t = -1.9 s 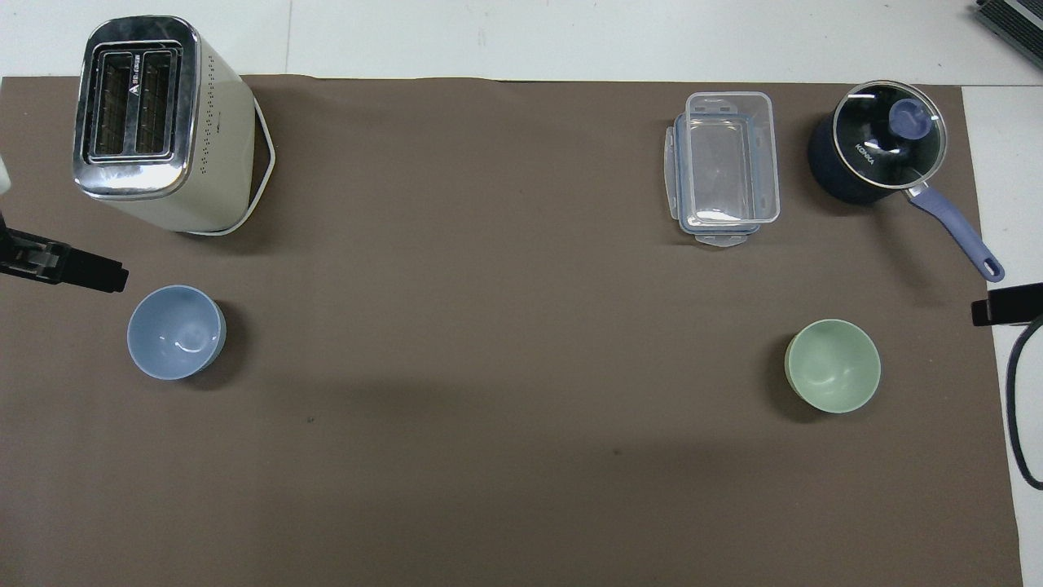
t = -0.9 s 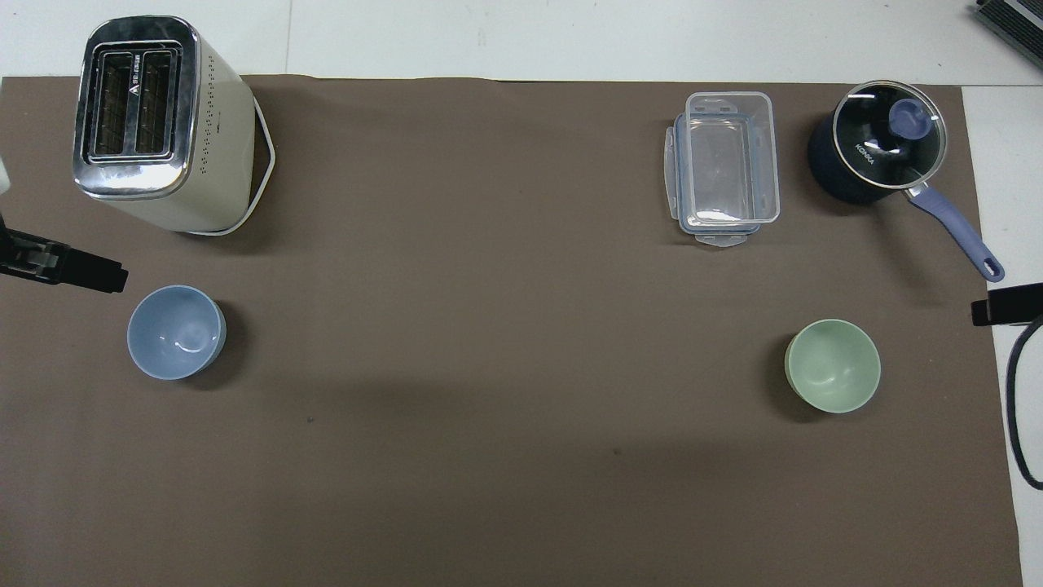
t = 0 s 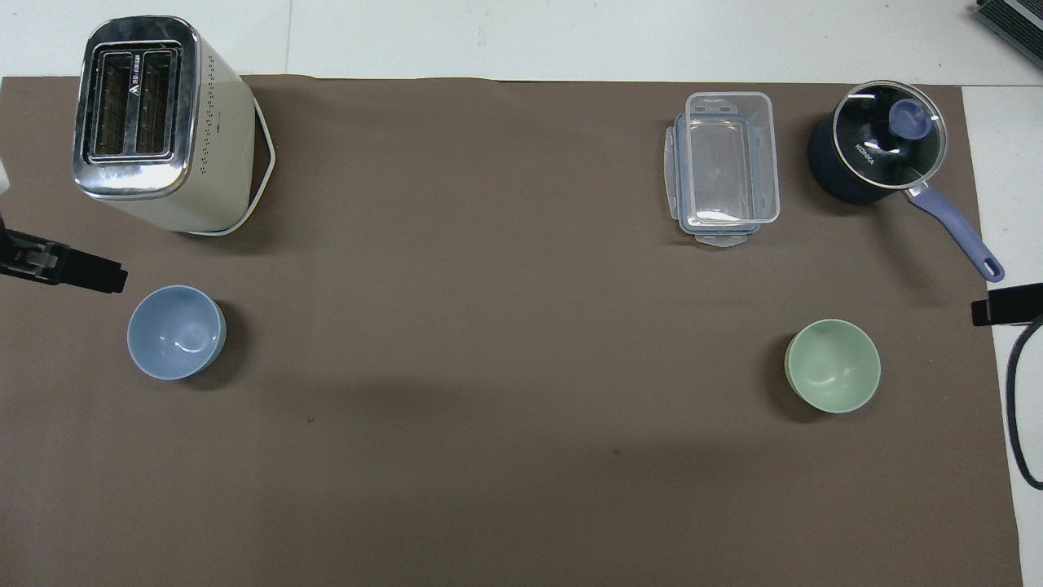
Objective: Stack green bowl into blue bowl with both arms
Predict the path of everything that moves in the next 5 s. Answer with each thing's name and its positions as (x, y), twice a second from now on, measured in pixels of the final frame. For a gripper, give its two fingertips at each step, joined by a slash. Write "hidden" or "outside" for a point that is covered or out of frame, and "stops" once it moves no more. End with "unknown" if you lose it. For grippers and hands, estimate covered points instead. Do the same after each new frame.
robot's left gripper: (113, 278)/(23, 259) (113, 278)/(23, 259) (113, 278)/(23, 259) (113, 278)/(23, 259) (113, 278)/(23, 259) (113, 278)/(23, 259) (113, 278)/(23, 259) (113, 278)/(23, 259) (108, 279)/(18, 261) (105, 285)/(18, 270) (83, 294)/(1, 282)

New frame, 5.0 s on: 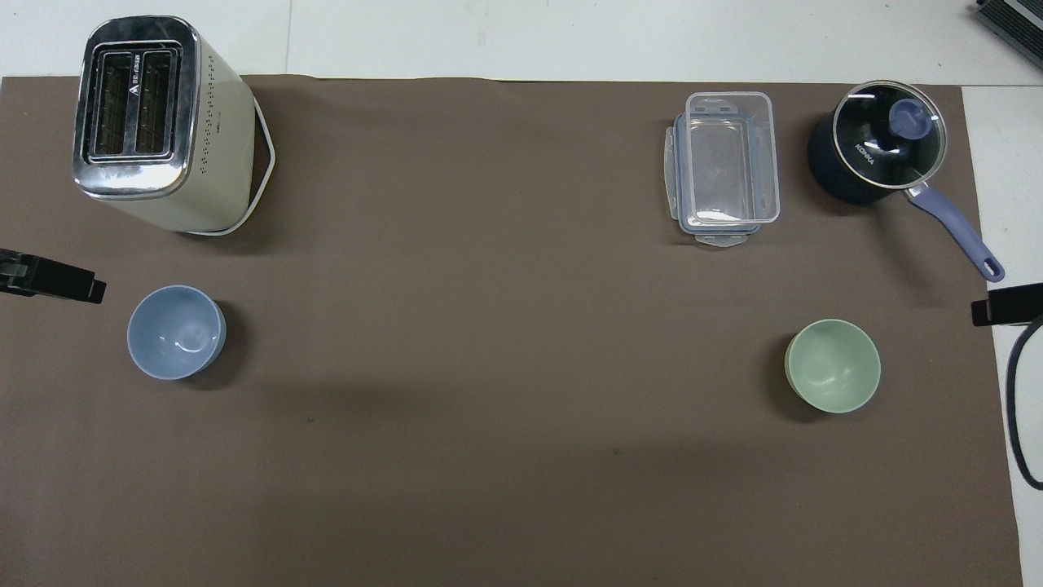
blue bowl: (176, 333) (176, 333) (176, 333) (176, 333) (178, 335) (198, 327) (262, 318) (389, 328) (489, 357) (500, 360) (500, 360)
robot's left gripper: (83, 294)/(0, 282) (92, 306)/(19, 297) (117, 321)/(51, 317) (142, 318)/(102, 318) (134, 334)/(130, 334) (134, 329)/(131, 329) (223, 311)/(220, 311) (348, 325)/(345, 326) (447, 356)/(444, 356) (468, 355)/(438, 358) (436, 322)/(375, 326)
robot's right gripper: outside/(982, 312) outside/(982, 312) outside/(982, 312) outside/(982, 312) outside/(982, 312) outside/(982, 312) outside/(982, 312) outside/(983, 312) outside/(986, 312) outside/(986, 312) (1007, 321)/(921, 321)

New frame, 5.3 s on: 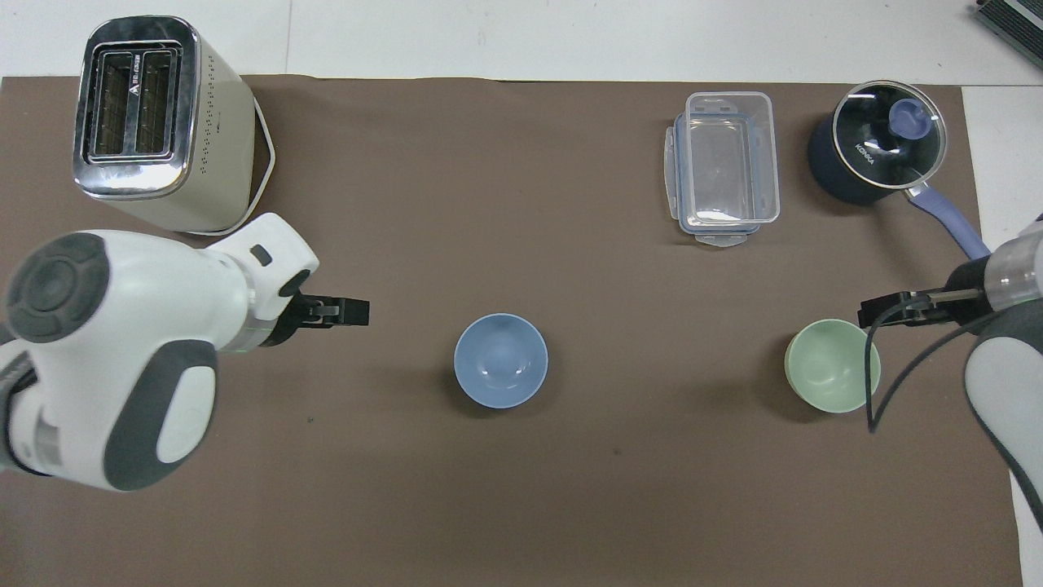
green bowl: (833, 365) (833, 365) (833, 365) (831, 366) (836, 367) (807, 337) (706, 329) (566, 339) (494, 345) (494, 349) (497, 356)
robot's left gripper: (352, 310)/(284, 310) (179, 256)/(96, 250) (115, 255)/(29, 246) (118, 263)/(33, 253) (124, 279)/(40, 268) stops
robot's right gripper: (934, 314)/(861, 319) (889, 320)/(829, 331) (896, 343)/(844, 360) (880, 357)/(850, 369) (870, 354)/(867, 355) (863, 319)/(860, 320) (746, 323)/(743, 323) (609, 349)/(605, 348) (539, 357)/(536, 356) (539, 357)/(536, 357) (545, 369)/(542, 368)

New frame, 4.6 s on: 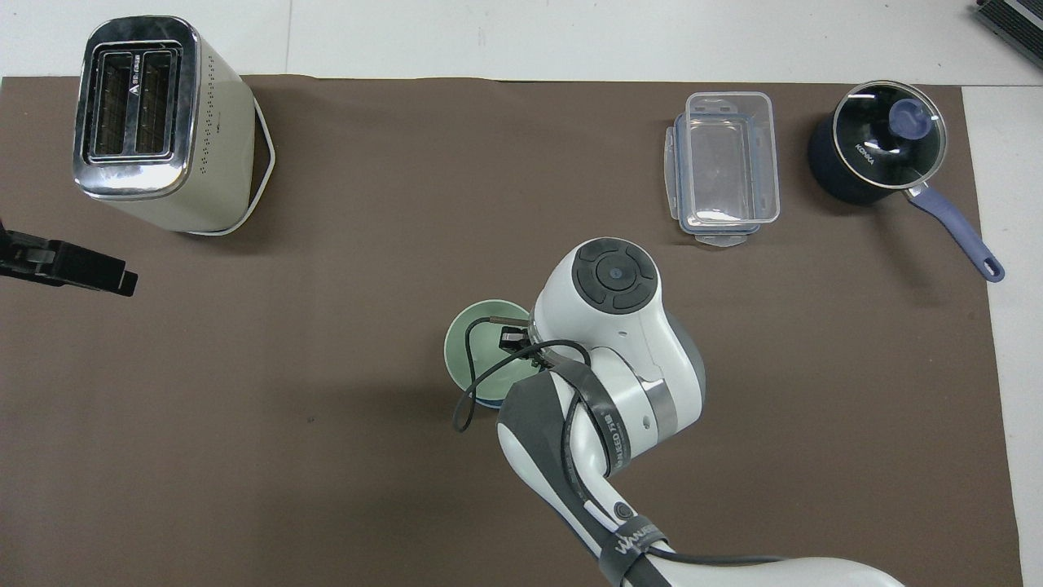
robot's right gripper: (541, 362)/(537, 361) (545, 369)/(542, 368) (541, 367)/(538, 367) (546, 366)/(543, 365) (546, 367)/(543, 367) (546, 371)/(543, 370) (562, 373)/(527, 368) (619, 310)/(556, 307) (708, 291)/(639, 284) (843, 297)/(770, 281) (945, 280)/(866, 263)

